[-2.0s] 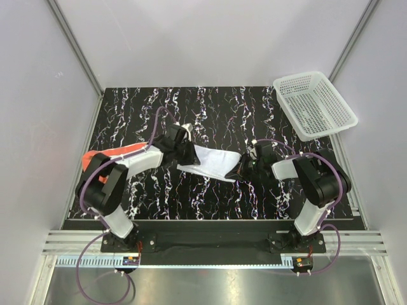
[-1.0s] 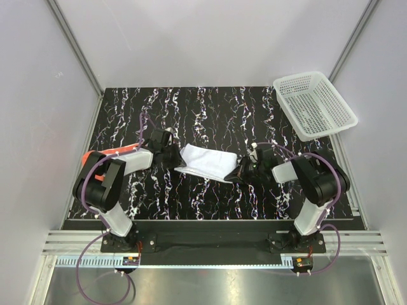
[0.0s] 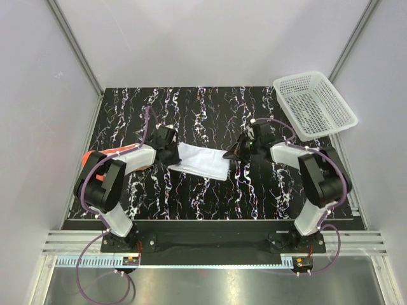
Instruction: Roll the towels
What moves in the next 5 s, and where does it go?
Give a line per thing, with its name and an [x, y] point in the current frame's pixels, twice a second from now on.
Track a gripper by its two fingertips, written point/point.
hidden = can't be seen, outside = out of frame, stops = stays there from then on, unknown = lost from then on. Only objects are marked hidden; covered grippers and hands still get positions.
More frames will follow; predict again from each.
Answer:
white towel: [201, 161] [201, 162] [202, 164] [201, 163] [201, 163] [201, 163] [201, 164] [201, 167] [205, 171] stops
robot's left gripper: [179, 163]/[179, 163] [179, 163]/[180, 163] [177, 155]/[188, 155] [207, 164]/[223, 173] [224, 172]/[237, 182] [220, 174]/[231, 182] [225, 178]/[226, 179] [223, 185]/[223, 185] [224, 190]/[224, 190] [224, 189]/[224, 189] [216, 192]/[216, 192]
robot's right gripper: [224, 156]/[224, 156] [232, 161]/[232, 161] [243, 174]/[243, 174] [256, 174]/[264, 180] [262, 177]/[271, 183] [261, 179]/[270, 185] [261, 179]/[270, 185] [254, 174]/[264, 181] [233, 176]/[243, 183] [234, 175]/[235, 176] [237, 158]/[246, 162]

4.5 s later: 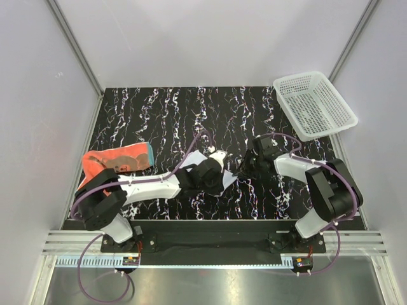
white towel: [207, 173] [205, 173] [204, 173] [201, 173] [199, 173] [196, 172] stops
robot's left gripper: [223, 188]/[223, 188] [216, 193]/[216, 193] [214, 188]/[214, 188] [211, 193]/[211, 193] [209, 190]/[209, 190] [208, 190]/[208, 190] [204, 192]/[205, 192] [188, 188]/[192, 186] [204, 191]/[209, 193] [205, 192]/[209, 193] [200, 190]/[204, 191]
robot's right gripper: [234, 175]/[235, 175] [238, 157]/[247, 161] [238, 160]/[243, 162] [225, 170]/[226, 171] [218, 177]/[219, 177] [215, 180]/[215, 181] stops

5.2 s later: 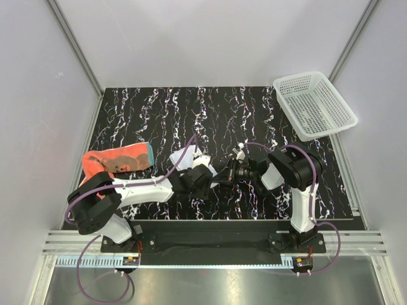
white towel: [194, 170] [196, 168] [196, 168] [196, 168] [206, 174] [217, 180] [216, 180] [216, 180] [215, 178] stops
robot's left gripper: [197, 189]/[207, 192] [194, 187]/[206, 193] [188, 184]/[200, 192] [197, 190]/[199, 191] [212, 192]/[213, 193] [223, 199]/[223, 199] [225, 199]/[225, 199] [224, 200]/[225, 199] [217, 194]/[226, 195] [222, 191]/[232, 200] [222, 198]/[230, 208]
robot's right gripper: [212, 179]/[212, 179] [212, 180]/[212, 180] [212, 180]/[212, 180] [212, 180]/[212, 180] [220, 168]/[222, 169] [239, 162]/[247, 165] [238, 188]/[247, 194] [231, 185]/[235, 188] [233, 186]/[234, 186] [236, 188]/[236, 188] [237, 189]/[237, 189]

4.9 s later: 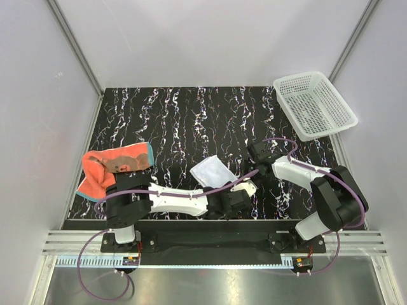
robot's left gripper: [222, 198]/[230, 208] [222, 196]/[229, 204] [232, 196]/[239, 205] [223, 195]/[230, 203] [222, 193]/[228, 201] [225, 196]/[231, 204] [222, 199]/[228, 206] [224, 201]/[225, 202] [226, 198]/[227, 199] [228, 198]/[229, 199] [224, 187]/[225, 187]
robot's right gripper: [237, 189]/[237, 189] [237, 190]/[237, 190] [236, 190]/[236, 190] [236, 191]/[237, 191] [236, 191]/[236, 191] [235, 190]/[236, 191] [235, 191]/[236, 191] [235, 190]/[236, 190] [236, 187]/[246, 190] [254, 157]/[267, 163] [242, 179]/[249, 185]

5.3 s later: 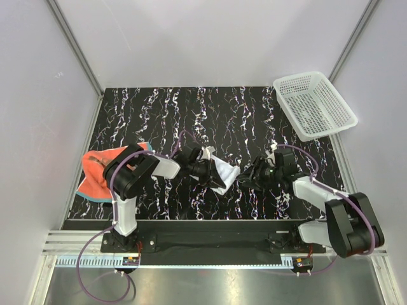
white towel: [217, 173] [215, 173] [213, 172] [214, 174] [217, 176] [216, 175] [216, 175] [215, 176] [217, 177] [219, 181] [217, 183]
robot's left gripper: [225, 187]/[226, 186] [224, 185]/[224, 185] [223, 186]/[224, 185] [214, 182]/[220, 180] [222, 182]/[230, 188] [226, 187]/[234, 193] [229, 191]/[232, 193] [226, 193]/[227, 194] stops
robot's right gripper: [237, 178]/[242, 184] [228, 180]/[233, 185] [224, 180]/[225, 181] [228, 180]/[230, 181] [232, 184]/[234, 185] [233, 185]/[235, 186] [233, 185]/[235, 186] [232, 175]/[242, 180] [247, 159]/[257, 165] [239, 178]/[246, 184] [226, 182]/[232, 188]

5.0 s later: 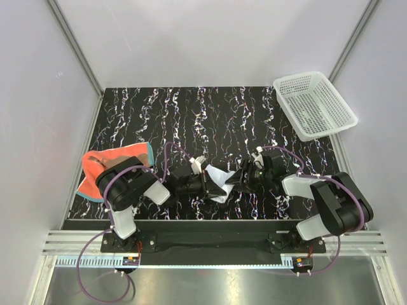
robot's left gripper: [226, 193]/[226, 193] [222, 194]/[222, 194] [218, 195]/[226, 194] [219, 189]/[232, 194] [220, 196]/[225, 200] [219, 198]/[222, 200] [224, 197]/[227, 198] [225, 196]/[227, 196] [226, 193]/[228, 193] [226, 194]/[227, 193] [215, 193]/[222, 193]
robot's right gripper: [226, 182]/[232, 188] [225, 185]/[228, 188] [226, 185]/[228, 186] [230, 185]/[232, 186] [231, 186]/[233, 187] [228, 185]/[235, 188] [236, 168]/[247, 173] [237, 172]/[247, 178] [232, 175]/[240, 181] [229, 178]/[233, 181] [230, 180]/[232, 181]

